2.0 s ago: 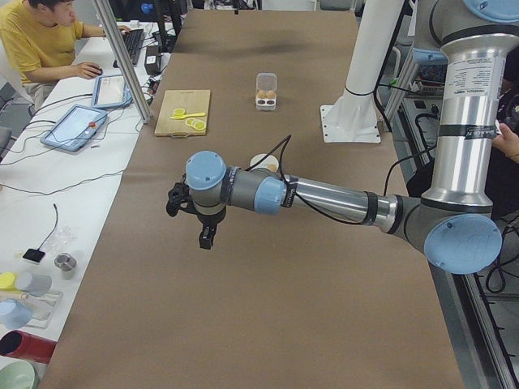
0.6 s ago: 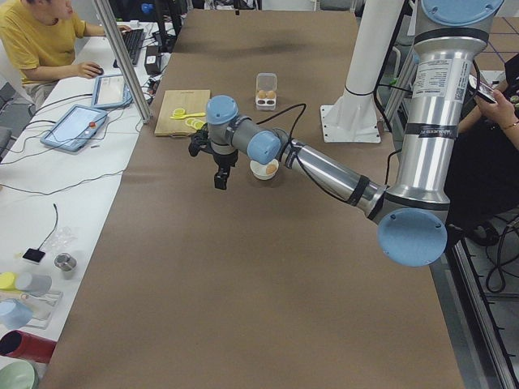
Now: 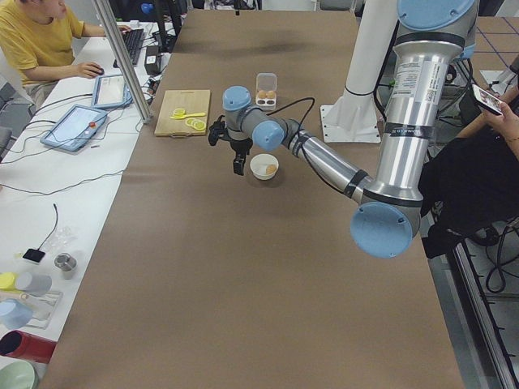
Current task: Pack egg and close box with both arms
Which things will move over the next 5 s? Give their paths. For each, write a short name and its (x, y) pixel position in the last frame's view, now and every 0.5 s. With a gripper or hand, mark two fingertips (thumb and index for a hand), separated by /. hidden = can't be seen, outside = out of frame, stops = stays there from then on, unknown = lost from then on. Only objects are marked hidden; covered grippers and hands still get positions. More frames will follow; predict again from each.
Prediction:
robot's left gripper: (241, 174)/(247, 155) (252, 162)/(255, 145) (260, 160)/(262, 143) (263, 164)/(265, 148) (265, 167)/(268, 152) (263, 172)/(266, 157) (264, 173)/(267, 159) (267, 172)/(271, 158) stops

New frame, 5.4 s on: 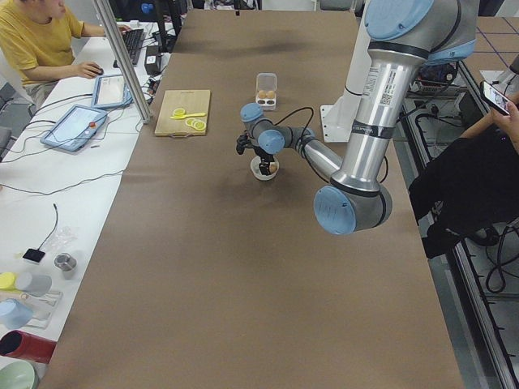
brown egg: (272, 168) (273, 168) (274, 168) (274, 169) (274, 169) (268, 159) (260, 146) (255, 137) hidden hidden hidden
robot's left gripper: (269, 176)/(272, 162) (271, 176)/(274, 163) (271, 176)/(274, 164) (271, 178)/(274, 165) (271, 177)/(274, 166) (268, 172)/(271, 161) (260, 162)/(264, 151) (248, 138)/(251, 126) (241, 119)/(242, 106) (241, 102)/(242, 89) (246, 93)/(245, 80)

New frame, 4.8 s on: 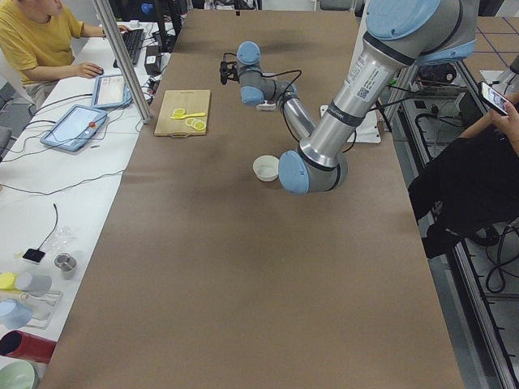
brown egg: hidden (250, 83) (250, 84) (251, 86) (252, 87) (255, 88) (258, 89) (260, 94) (260, 100) hidden hidden
hand of pair at desk on the right: (124, 32)/(129, 30) (124, 32)/(129, 30) (124, 32)/(129, 30) (124, 32)/(129, 30) (124, 32)/(129, 30) (124, 32)/(129, 30) (124, 32)/(129, 30) (124, 32)/(129, 30) (121, 36)/(126, 35) (114, 46)/(119, 47) (108, 55)/(113, 58)
robot's left gripper: (244, 96)/(244, 83) (248, 91)/(247, 78) (250, 90)/(248, 78) (250, 92)/(248, 80) (251, 94)/(249, 82) (252, 94)/(250, 82) (257, 95)/(255, 83) (259, 95)/(257, 83) (260, 96)/(258, 79) (258, 94)/(256, 77) (246, 99)/(245, 81)

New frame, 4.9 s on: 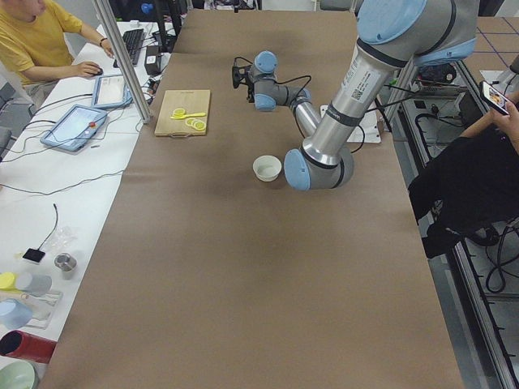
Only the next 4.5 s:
hand of pair at desk on the right: (108, 54)/(113, 58) (108, 57)/(113, 60) (108, 61)/(113, 63) (107, 63)/(114, 65) (107, 64)/(114, 66) (110, 54)/(117, 55) (119, 35)/(125, 32) stops
robot's left gripper: (248, 98)/(247, 80) (226, 109)/(226, 88) (205, 136)/(211, 115) (199, 154)/(207, 132) (198, 157)/(207, 135) (198, 157)/(207, 136) (198, 163)/(208, 142) (193, 176)/(204, 153) (187, 202)/(198, 179) (186, 233)/(197, 207)
robot's right gripper: (236, 8)/(235, 2) (244, 21)/(240, 16) (256, 44)/(251, 41) (266, 61)/(260, 59) (272, 71)/(265, 69) (272, 77)/(266, 75) (272, 81)/(265, 79) (263, 71)/(252, 67) (243, 46)/(235, 40) (230, 23)/(225, 14)

